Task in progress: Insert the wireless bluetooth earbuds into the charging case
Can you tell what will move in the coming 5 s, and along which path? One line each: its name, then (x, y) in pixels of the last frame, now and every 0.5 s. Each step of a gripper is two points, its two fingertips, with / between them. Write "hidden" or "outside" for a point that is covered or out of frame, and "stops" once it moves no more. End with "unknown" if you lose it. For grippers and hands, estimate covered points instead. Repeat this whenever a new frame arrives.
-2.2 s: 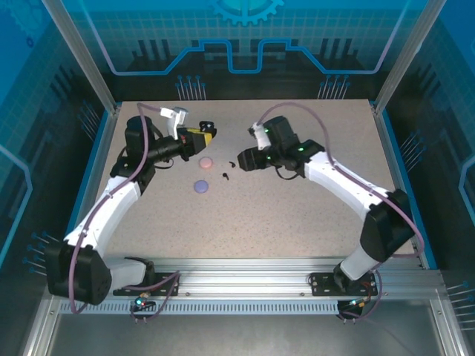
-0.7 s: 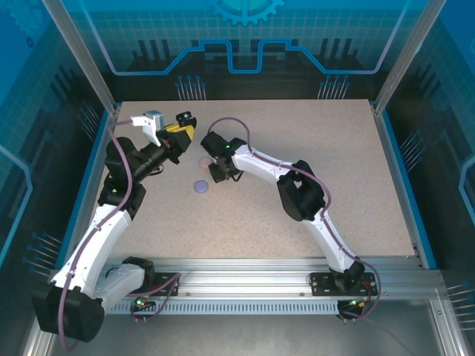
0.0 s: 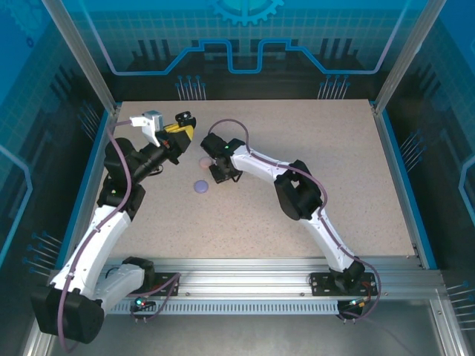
black charging case: (186, 120) (187, 121) (188, 122) (189, 122) (199, 129) (220, 137) stops
robot's left gripper: (187, 126)/(190, 127) (187, 126)/(190, 127) (186, 126)/(190, 127) (190, 128)/(194, 130) (202, 134)/(205, 138) (221, 141)/(224, 146) stops
robot's right gripper: (220, 178)/(228, 174) (221, 178)/(226, 175) (223, 176)/(226, 175) (226, 135)/(229, 134) (235, 114)/(239, 113) (229, 122)/(232, 120) (221, 131)/(224, 129) (222, 135)/(224, 133) (220, 138)/(222, 137) (216, 144)/(227, 133) (244, 107)/(260, 101)

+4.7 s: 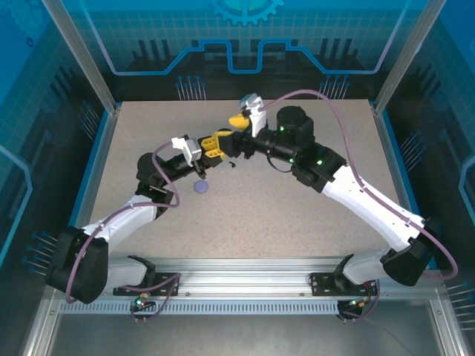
robot's right gripper: (217, 134)/(231, 122) (247, 106)/(264, 102) (239, 142)/(253, 142) (222, 156)/(236, 154) (218, 158)/(230, 157) (217, 164)/(227, 163) (218, 175)/(227, 173) (220, 168)/(232, 166) (221, 175)/(234, 175) (221, 177)/(234, 178) (223, 179)/(236, 180)

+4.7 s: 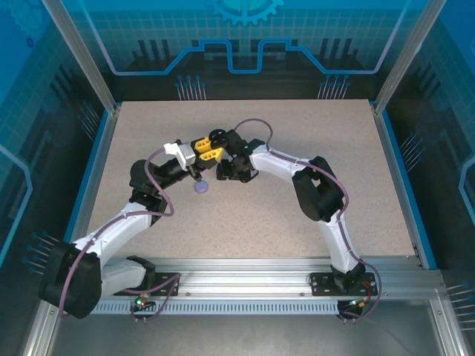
robot's right gripper: (221, 178)/(234, 178) (223, 178)/(236, 179) (221, 172)/(233, 173) (223, 173)/(235, 172) (225, 175)/(235, 172) (225, 175)/(233, 172) (226, 175)/(230, 174) (237, 174)/(239, 173) (251, 145)/(254, 145) (256, 123)/(259, 123) (233, 127)/(236, 126)

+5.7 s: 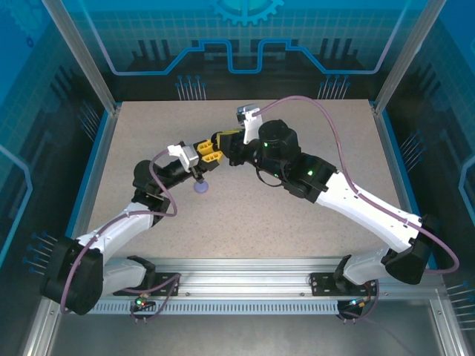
black charging case: (220, 142) (220, 142) (221, 142) (221, 142) (220, 141) (223, 143) (226, 148) stops
robot's left gripper: (220, 145)/(223, 150) (220, 145)/(223, 150) (221, 145)/(224, 150) (221, 146)/(224, 151) (220, 144)/(223, 149) (221, 146)/(224, 151) (227, 153)/(230, 158) stops
robot's right gripper: (220, 136)/(223, 135) (220, 138)/(222, 138) (223, 140)/(224, 139) (224, 140)/(226, 139) (220, 137)/(222, 137) (222, 139)/(223, 139) (225, 137)/(226, 137) (234, 144)/(234, 144) stops

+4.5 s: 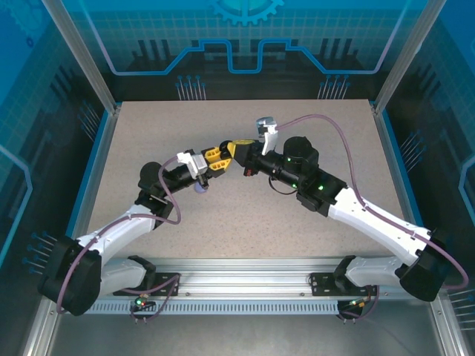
robot's right gripper: (233, 145)/(233, 145) (230, 145)/(231, 145) (227, 144)/(227, 144) (228, 145)/(229, 144) (224, 145)/(229, 144) (222, 144)/(232, 143) (234, 141)/(246, 139) (225, 146)/(236, 142) (224, 144)/(233, 141) (217, 148)/(224, 144) (223, 146)/(226, 145)

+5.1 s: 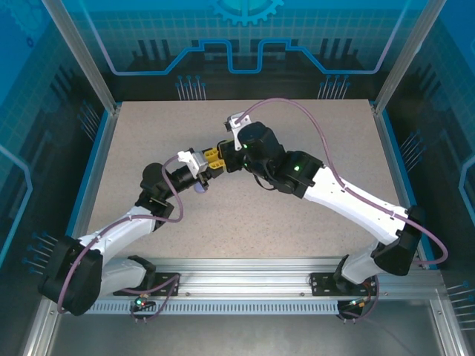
robot's right gripper: (225, 145)/(226, 145) (233, 144)/(234, 144) (236, 142)/(236, 142) (232, 145)/(232, 145) (230, 147)/(230, 147) (224, 148)/(231, 147) (223, 142)/(240, 139) (235, 112)/(244, 111) (222, 131)/(222, 131) (238, 145)/(242, 145) (274, 158)/(288, 159)

